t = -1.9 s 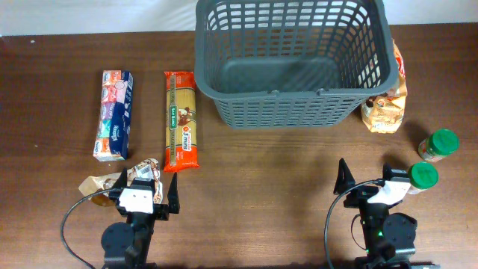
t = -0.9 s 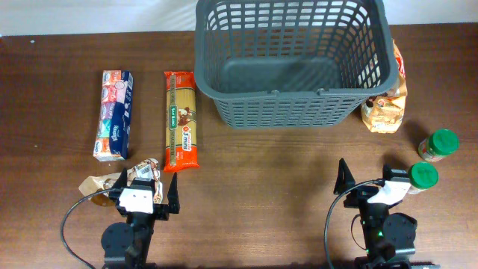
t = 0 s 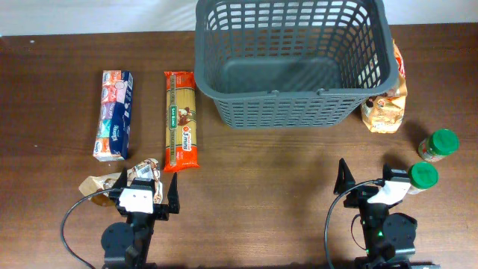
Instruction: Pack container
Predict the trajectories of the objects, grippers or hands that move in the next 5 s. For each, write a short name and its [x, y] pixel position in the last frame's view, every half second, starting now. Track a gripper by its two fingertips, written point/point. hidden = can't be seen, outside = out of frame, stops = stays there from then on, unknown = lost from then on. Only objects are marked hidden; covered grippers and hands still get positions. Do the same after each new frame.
robot's right gripper: [344, 161]/[382, 164] [344, 161]/[381, 164] [344, 161]/[382, 164] [345, 161]/[382, 164] [379, 159]/[424, 170] [445, 138]/outside [459, 130]/outside outside [465, 127]/outside [443, 131]/[473, 163] [457, 139]/outside

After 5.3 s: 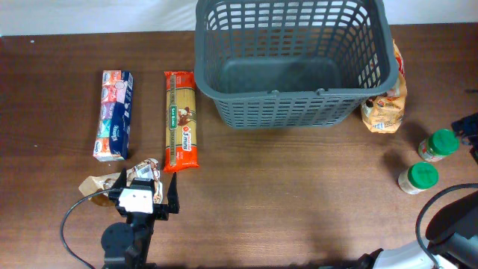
robot's right gripper: [460, 140]/outside [442, 143]/[466, 177] [425, 159]/[451, 191] [414, 152]/[442, 182] [405, 165]/[433, 193] [405, 162]/[433, 189] [403, 163]/[430, 190] [409, 168]/[435, 196] [405, 169]/[430, 197] [402, 172]/[426, 201] [406, 177]/[421, 195]

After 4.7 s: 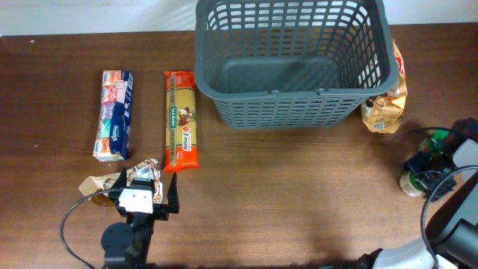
white jar with green lid: [420, 181] [420, 182] [456, 136] [477, 109] hidden [320, 49] [313, 68] [313, 88] [314, 96] [313, 100] [313, 100]
robot's right gripper: [405, 176]/[422, 196] [405, 178]/[420, 196] [443, 145]/[461, 165] [451, 40]/outside [325, 7]/[353, 10] [306, 41]/[329, 44] [300, 67]/[322, 69] [300, 87]/[321, 88] [299, 96]/[320, 97] [300, 103]/[320, 104] [296, 101]/[325, 101]

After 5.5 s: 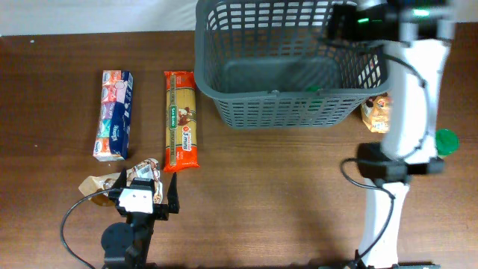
robot's right gripper: [344, 22]/[385, 33] outside [455, 117]/outside [437, 131]/[461, 162] [430, 135]/[452, 165] [423, 140]/[445, 169] [416, 141]/[439, 168] [422, 148]/[437, 165] [467, 103]/outside outside/[434, 7] [313, 14]/[341, 15]

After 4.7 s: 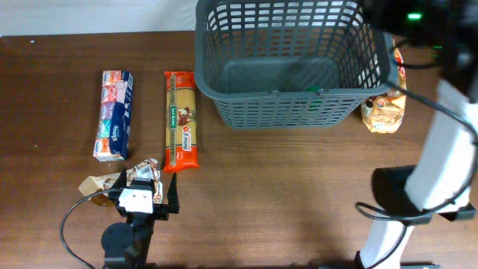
red-labelled jar with green lid: hidden hidden hidden [331, 61] [323, 72] stops
robot's right gripper: outside/[376, 4] [308, 34]/[334, 34] [301, 55]/[324, 55] [315, 64]/[337, 67] [311, 78]/[331, 80] [308, 83]/[328, 85] [302, 84]/[334, 87] [305, 61]/[340, 65] [349, 20]/[393, 28] [477, 26]/outside [431, 69]/[467, 87]

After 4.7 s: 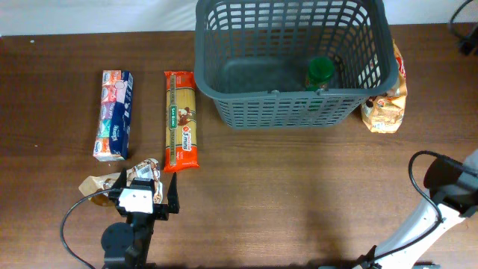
robot's right gripper: [456, 48]/outside [423, 71]/[458, 86] [413, 73]/[447, 82] [389, 74]/[422, 78] [387, 76]/[420, 80] [380, 81]/[411, 87] [378, 81]/[407, 87] [375, 86]/[403, 93] [374, 95]/[401, 103] [370, 99]/[396, 108] [381, 100]/[387, 102]

